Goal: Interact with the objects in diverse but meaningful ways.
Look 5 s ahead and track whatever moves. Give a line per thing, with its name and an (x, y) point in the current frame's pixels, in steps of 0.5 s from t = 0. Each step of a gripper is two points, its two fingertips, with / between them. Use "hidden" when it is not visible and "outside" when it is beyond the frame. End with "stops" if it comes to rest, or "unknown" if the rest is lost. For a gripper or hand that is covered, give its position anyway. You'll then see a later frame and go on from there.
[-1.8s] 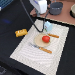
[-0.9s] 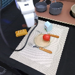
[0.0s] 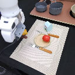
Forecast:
brown toy sausage: (20, 36) (20, 45) (20, 49) (21, 53) (21, 56) stops
gripper: (17, 35)/(18, 34) (17, 44)/(18, 42) (19, 51)/(20, 49) (19, 55)/(20, 53) (14, 56)/(21, 48) (21, 47)/(29, 37) (33, 39)/(39, 29) (44, 32)/(47, 23) (47, 32)/(50, 24) (45, 37)/(50, 29) (43, 39)/(49, 32)

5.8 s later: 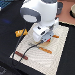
brown toy sausage: (22, 55) (23, 53) (24, 52) stops
red toy tomato: (46, 38) (48, 31) (47, 20) (42, 15) (36, 20) (32, 23) (32, 23) stops
gripper: (43, 38)/(48, 35) (44, 31)/(49, 28) (42, 17)/(47, 14) (38, 15)/(42, 12) (33, 20)/(36, 17) (29, 24)/(32, 21) (31, 19)/(35, 14) (35, 9)/(41, 4) (38, 7)/(44, 3) (39, 9)/(45, 3) (42, 8)/(43, 2)

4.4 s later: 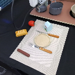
gripper: (39, 9)/(45, 3) (42, 8)/(43, 3) (45, 7)/(45, 2) (48, 7)/(49, 1) (49, 12)/(50, 5) (48, 17)/(47, 10) (51, 20)/(48, 13) (53, 20)/(49, 14) (51, 23)/(47, 16) (49, 25)/(46, 18) (49, 25)/(45, 19)

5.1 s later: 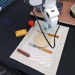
light blue milk carton: (48, 26) (48, 25) (48, 25) (46, 26) (43, 32) (37, 40) (31, 48) (25, 54) (23, 58) (19, 50) (15, 40)
gripper: (49, 25)/(45, 19) (48, 24)/(45, 21) (48, 24)/(46, 20) (47, 25)/(45, 20) (43, 32)/(42, 27) (38, 40)/(37, 35) (31, 48)/(32, 42) (27, 53)/(29, 46) (22, 58)/(25, 50) (16, 49)/(20, 41) (12, 39)/(16, 32)

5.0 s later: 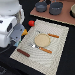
light blue milk carton: (15, 40) (13, 41) (12, 46) (9, 46) (8, 46) (9, 46) (9, 47) (9, 47) (9, 47) hidden (9, 47)
gripper: (12, 39)/(16, 32) (11, 41)/(15, 35) (9, 47)/(13, 41) (6, 46)/(10, 40) (5, 46)/(9, 40) (5, 47)/(10, 41) (5, 45)/(12, 36) (8, 37)/(14, 27) (15, 42)/(21, 32) (21, 49)/(26, 38) (24, 53)/(29, 43)

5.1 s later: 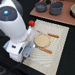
brown toy sausage: (24, 53) (24, 53) (24, 53) (24, 53) (23, 54) (24, 53) (34, 42) (44, 33) (46, 32) (48, 32) (47, 33)
gripper: (24, 53)/(29, 43) (18, 55)/(27, 47) (16, 55)/(26, 49) (18, 54)/(27, 48) (17, 55)/(25, 50) (22, 52)/(24, 51) (32, 40)/(34, 39) (42, 31)/(44, 29) (47, 30)/(48, 28) (46, 31)/(47, 30) (45, 32)/(46, 30)

